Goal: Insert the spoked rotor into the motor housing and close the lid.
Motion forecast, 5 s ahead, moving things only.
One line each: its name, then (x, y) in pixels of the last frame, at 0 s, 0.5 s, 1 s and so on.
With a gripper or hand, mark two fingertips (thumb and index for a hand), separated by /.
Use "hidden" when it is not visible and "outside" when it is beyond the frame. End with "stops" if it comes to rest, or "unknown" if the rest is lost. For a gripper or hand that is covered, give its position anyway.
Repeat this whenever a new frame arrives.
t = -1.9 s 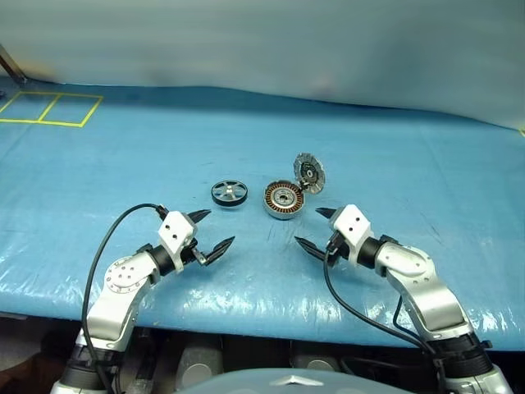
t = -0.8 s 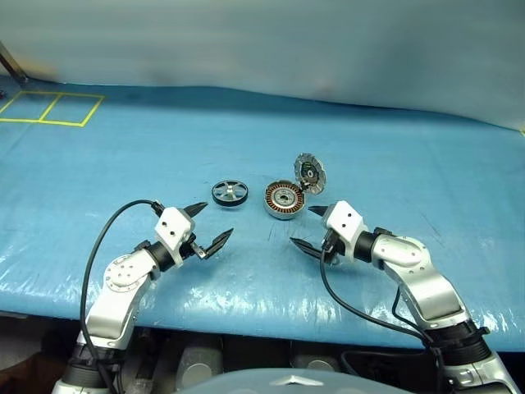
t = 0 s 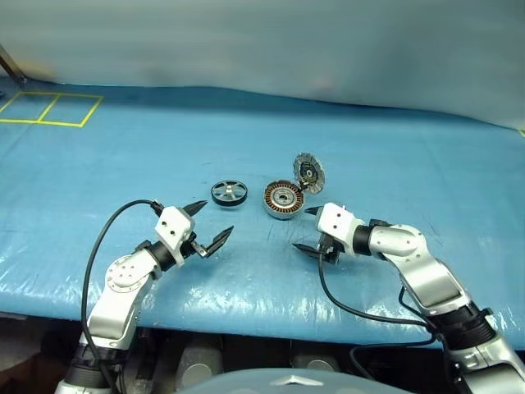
motor housing with copper coils: (284, 199) (284, 199) (284, 199) (282, 200) (281, 201) (272, 214) (261, 236) (254, 250) stops
round metal lid: (309, 173) (309, 173) (309, 173) (307, 173) (305, 172) (291, 184) (275, 200) (264, 212) stops
left gripper: (208, 200)/(234, 226) (206, 205)/(233, 229) (203, 209)/(231, 231) (202, 209)/(230, 231) (200, 210)/(229, 231) (198, 211)/(225, 232) (195, 212)/(222, 233) (195, 212)/(223, 235) (205, 220)/(229, 246) (210, 224)/(233, 252) (210, 225)/(233, 253)
right gripper: (304, 211)/(292, 244) (281, 198)/(288, 234) (283, 195)/(286, 231) (283, 197)/(288, 227) (282, 199)/(289, 223) (272, 211)/(282, 228) (263, 231)/(276, 245) (266, 240)/(280, 258) (317, 237)/(307, 261) (339, 243)/(321, 264) (335, 251)/(326, 261)

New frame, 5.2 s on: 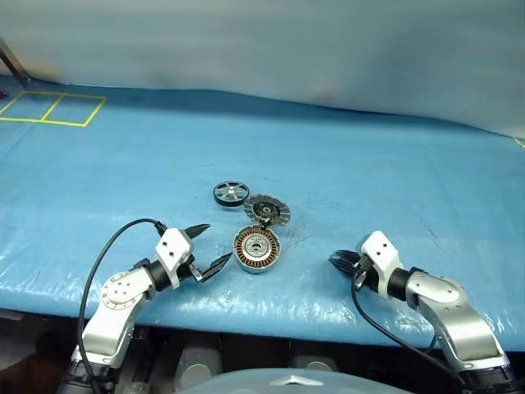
small metal ring washer: (334, 259) (304, 252) (279, 249) (253, 245) stops
right gripper: (333, 254)/(329, 259) (303, 247)/(299, 256) (277, 243)/(273, 253) (251, 238)/(248, 250) (251, 238)/(248, 251) (252, 239)/(248, 251) (252, 239)/(248, 250) (252, 238)/(248, 251) (255, 235)/(249, 255) (255, 235)/(249, 253) (252, 239)/(251, 245)

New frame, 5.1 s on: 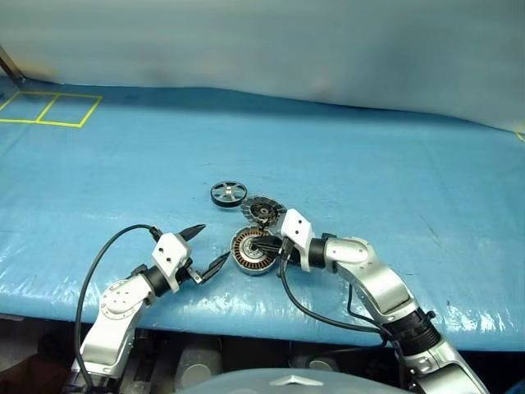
spoked rotor: (230, 194) (230, 194) (230, 194) (229, 193) (228, 193) (228, 192) (227, 196) (220, 207) (211, 205) (200, 202) (198, 202)
left gripper: (206, 225)/(231, 251) (199, 206)/(221, 233) (190, 181)/(210, 211) (203, 171)/(214, 196) (217, 172)/(220, 192) (220, 170)/(221, 191) (222, 183)/(221, 199) (222, 195)/(218, 198) (213, 192)/(210, 195) (202, 190)/(199, 192) (199, 191)/(196, 193)
right gripper: (252, 240)/(251, 243) (258, 241)/(258, 244) (265, 242)/(264, 245) (275, 245)/(274, 248) (286, 247)/(285, 251) (293, 245)/(291, 249) (293, 245)/(291, 248) (292, 244)/(291, 247) (289, 239)/(288, 243) (285, 238)/(284, 241) (284, 237)/(283, 240)

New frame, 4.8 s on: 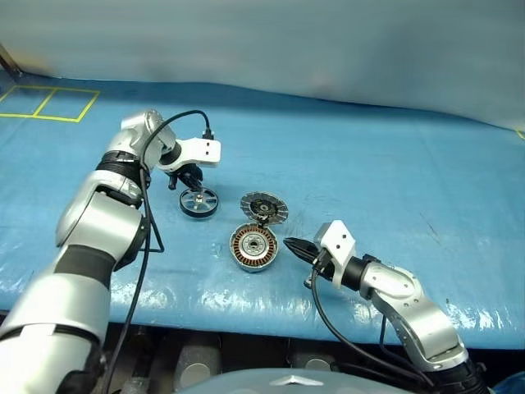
spoked rotor: (199, 202) (198, 203) (197, 204) (199, 203) (199, 201) (199, 215) (212, 220) (238, 224) (246, 231) (253, 240) (253, 243)
left gripper: (202, 190)/(199, 192) (195, 193)/(192, 195) (194, 196)/(190, 199) (192, 197)/(188, 200) (195, 199)/(191, 204) (194, 213)/(192, 217) (205, 217)/(204, 221) (231, 220)/(229, 224) (241, 225)/(239, 230) (249, 220)/(240, 238) (245, 206)/(232, 241)
right gripper: (285, 238)/(283, 241) (284, 236)/(282, 239) (284, 236)/(282, 240) (282, 237)/(281, 240) (283, 237)/(281, 240) (286, 239)/(284, 243) (285, 244)/(283, 247) (287, 247)/(285, 250) stops

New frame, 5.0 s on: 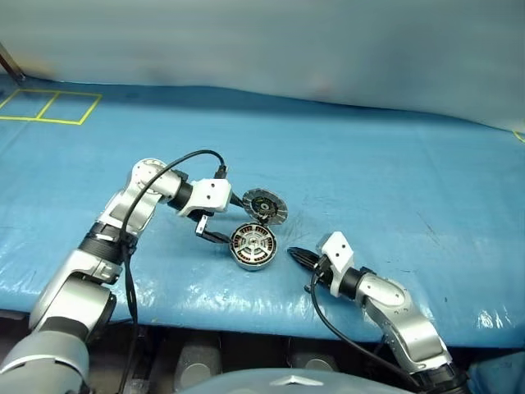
round metal lid: (265, 206) (264, 207) (260, 216) (254, 233) (252, 245) (254, 244) (255, 242) (255, 243) (255, 243) hidden (259, 216)
left gripper: (245, 206)/(232, 241) (223, 218)/(227, 253) (206, 221)/(221, 253) (204, 225)/(222, 254) (210, 224)/(229, 253) (213, 224)/(231, 253) (214, 224)/(232, 252) (210, 222)/(230, 250) stops
right gripper: (289, 247)/(287, 250) (292, 219)/(290, 222) (268, 204)/(266, 208) (243, 218)/(241, 222) (239, 231)/(237, 235) (249, 223)/(238, 243) (257, 212)/(238, 241) (259, 199)/(239, 230) (263, 192)/(242, 223) stops
human hand: outside outside outside outside (472, 185)/(510, 214) (495, 293)/(506, 308) (502, 333)/(497, 341) (466, 262)/(464, 276) (246, 257)/(242, 267) (251, 252)/(238, 252) (252, 216)/(243, 209)

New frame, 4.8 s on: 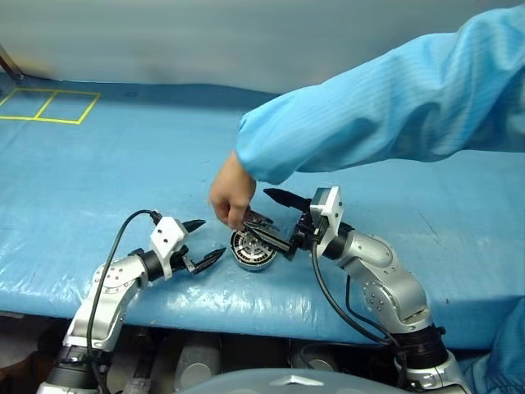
round metal lid: (256, 220) (263, 211) (266, 207) (266, 207) (262, 215) (255, 231) (250, 243) (251, 243) (252, 243) (253, 243) (256, 241)
right gripper: (263, 190)/(243, 222) (266, 187)/(245, 218) (284, 171)/(269, 185) (282, 172)/(276, 176) (264, 197)/(260, 200) (254, 219)/(252, 222) (248, 235)/(244, 243) (252, 225)/(239, 251) (252, 223)/(238, 253) (252, 224)/(240, 251) (254, 223)/(242, 248)
human hand: (235, 227)/(228, 223) (277, 198)/(264, 189) (415, 260)/(421, 273) (504, 320)/(515, 341) outside outside outside outside outside outside outside

